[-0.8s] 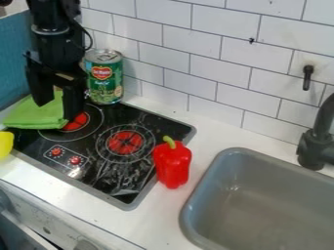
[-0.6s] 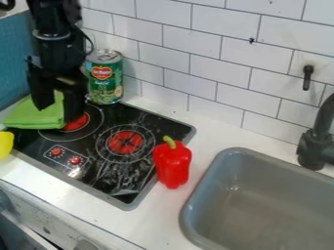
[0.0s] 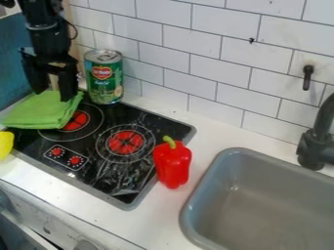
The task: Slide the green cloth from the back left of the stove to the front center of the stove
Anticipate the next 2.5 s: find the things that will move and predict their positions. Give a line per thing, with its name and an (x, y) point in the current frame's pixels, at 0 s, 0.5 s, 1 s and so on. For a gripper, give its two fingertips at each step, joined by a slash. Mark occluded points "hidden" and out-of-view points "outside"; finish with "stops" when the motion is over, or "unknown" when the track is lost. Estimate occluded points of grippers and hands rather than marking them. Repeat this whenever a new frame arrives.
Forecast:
green cloth: (44, 110) (44, 110) (44, 110) (51, 121) (68, 137) (85, 146)
black robot gripper: (40, 93)/(67, 101) (27, 100)/(56, 107) (21, 107)/(48, 113) (25, 121)/(52, 127) (43, 135)/(69, 142) (61, 144)/(88, 151)

